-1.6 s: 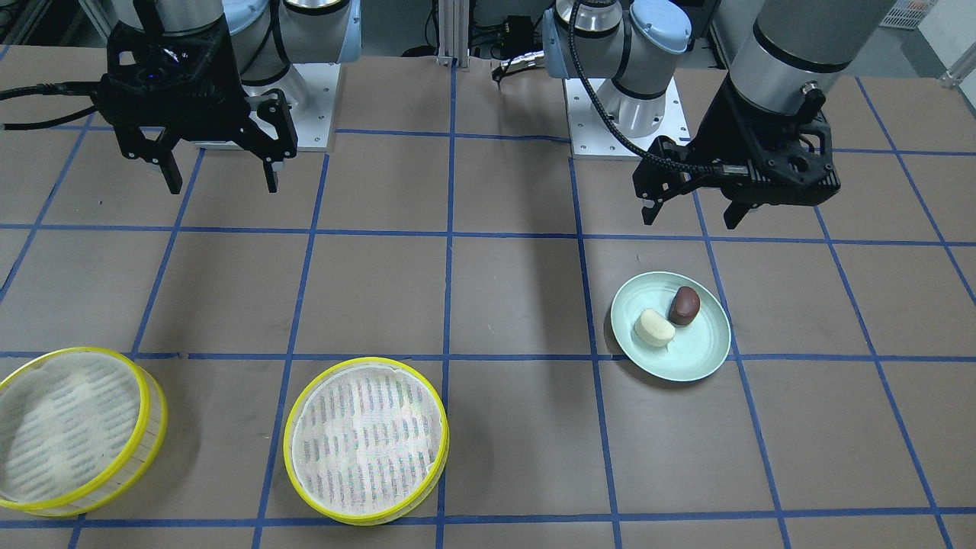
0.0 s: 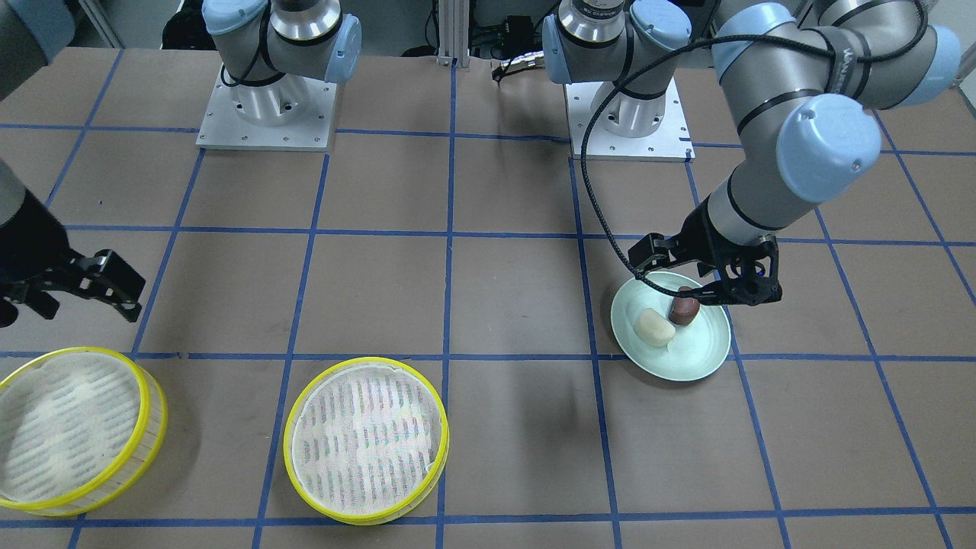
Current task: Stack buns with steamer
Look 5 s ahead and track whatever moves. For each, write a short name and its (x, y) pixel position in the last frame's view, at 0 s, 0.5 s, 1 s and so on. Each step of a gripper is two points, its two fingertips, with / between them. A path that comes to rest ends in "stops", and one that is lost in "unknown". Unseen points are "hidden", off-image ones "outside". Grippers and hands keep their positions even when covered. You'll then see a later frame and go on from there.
white bun: (654, 326) (654, 326) (654, 326) (654, 326) (654, 326) (647, 331) (610, 360) (572, 388) (490, 404) (421, 417) (417, 419)
yellow-rimmed steamer tray: (75, 430) (75, 430) (75, 430) (75, 430) (75, 430) (75, 428) (77, 419) (79, 409) (85, 410) (98, 411) (133, 410)
robot's left gripper: (696, 271)/(638, 273) (678, 306)/(624, 303) (683, 314)/(631, 312) (689, 319)/(638, 319) (684, 333)/(643, 336) (669, 348)/(663, 349) (671, 374)/(666, 375) (608, 395)/(605, 397) (485, 410)/(481, 412) (436, 424)/(433, 426) (434, 417)/(412, 430)
robot's right gripper: (138, 316)/(61, 314) (38, 390)/outside (13, 419)/outside (23, 417)/outside (20, 416)/outside (12, 425)/outside (1, 427)/outside outside outside (7, 430)/outside (9, 427)/(1, 428)

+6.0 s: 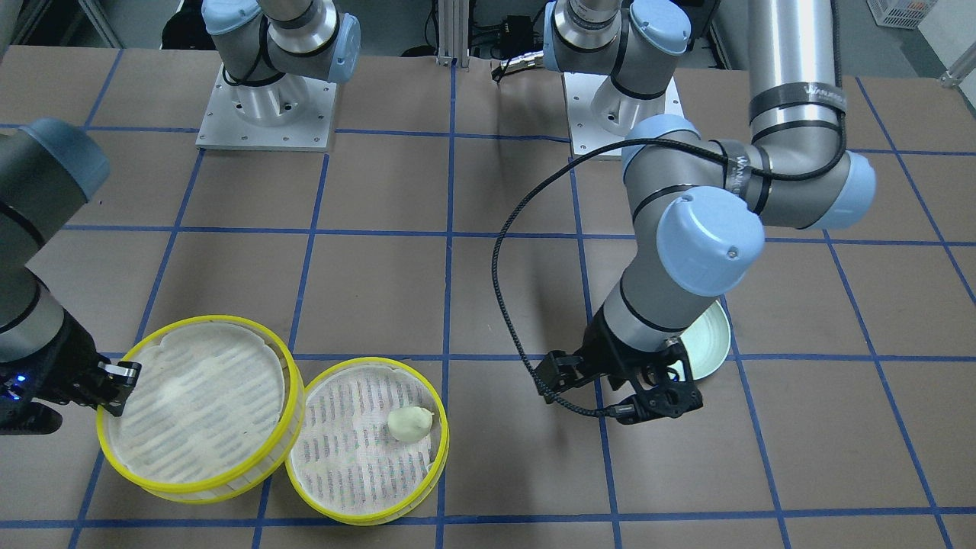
brown bun: hidden hidden hidden (685, 305) hidden hidden hidden hidden hidden (549, 384) (471, 394)
yellow-rimmed steamer tray: (201, 407) (258, 415) (315, 423) (350, 427) (360, 427) (367, 427) (362, 427) stops
robot's left gripper: (611, 384)/(551, 396) (705, 360)/(643, 353) (708, 337)/(656, 320) (706, 323)/(657, 307) (697, 324)/(658, 312) (682, 326)/(677, 324) (689, 350)/(683, 349) (695, 367)/(691, 367) (666, 379)/(662, 380) (575, 404)/(571, 406) (474, 416)/(470, 417)
robot's right gripper: (124, 409)/(117, 409) (217, 399)/(210, 398) (266, 399)/(260, 397) (286, 398)/(281, 396) (305, 395)/(299, 392) (303, 395)/(298, 393) (298, 396)/(293, 394) (293, 396)/(288, 394) (292, 398)/(287, 395) (293, 397)/(288, 395) (302, 400)/(273, 388)

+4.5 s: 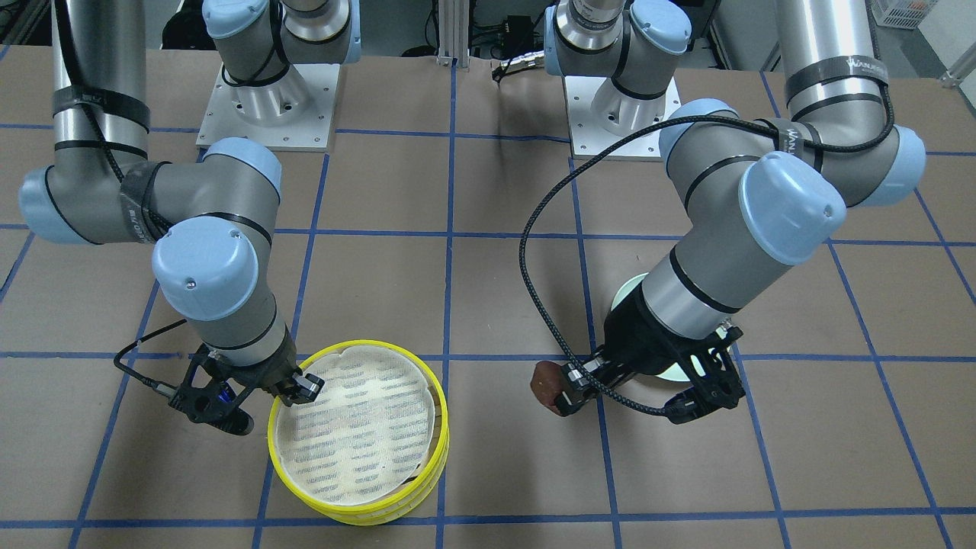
brown bun: (549, 384) (466, 395) (407, 409) (408, 429) (409, 448) stops
robot's left gripper: (569, 406)/(565, 407) (468, 417)/(465, 418) (417, 423)/(411, 426) (444, 410)/(398, 425) (513, 382)/(448, 379) (647, 332)/(576, 323) (726, 242)/(652, 236) (724, 189)/(650, 184) (722, 172)/(649, 167) (720, 170)/(647, 165) (706, 177)/(634, 169)
robot's right gripper: (293, 397)/(287, 395) (303, 399)/(270, 386) (298, 344)/(233, 323) (281, 266)/(203, 257) (270, 221)/(184, 222) (264, 179)/(176, 180) (279, 171)/(194, 176) (270, 171)/(184, 173) (254, 188)/(169, 188) (254, 192)/(169, 193) (256, 196)/(171, 197)

